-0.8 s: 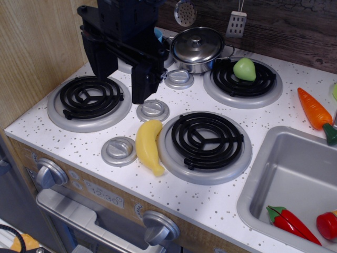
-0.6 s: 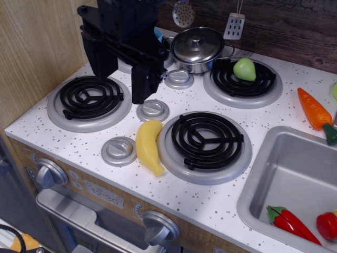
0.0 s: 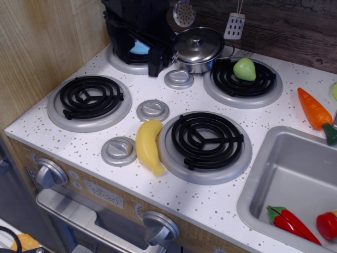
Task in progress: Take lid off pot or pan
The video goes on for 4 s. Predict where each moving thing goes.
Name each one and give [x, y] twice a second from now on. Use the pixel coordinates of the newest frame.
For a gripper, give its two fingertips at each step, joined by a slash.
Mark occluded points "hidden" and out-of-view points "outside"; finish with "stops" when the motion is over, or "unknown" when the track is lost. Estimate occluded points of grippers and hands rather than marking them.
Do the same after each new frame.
steel pot lid: [197, 45] [197, 45] [197, 45] [197, 45] [197, 44] [197, 42] [198, 40] [191, 53] [181, 76]
round perforated skimmer: [184, 14] [186, 13] hidden hidden hidden hidden [168, 14] [168, 13] [182, 12]
black gripper: [123, 56]/[153, 76] [151, 51]/[176, 68] [165, 47]/[184, 62] [179, 43]/[193, 56] [189, 41]/[198, 51] [192, 40]/[198, 46] [194, 38]/[200, 42] [187, 51]/[193, 55] [176, 73]/[183, 77]

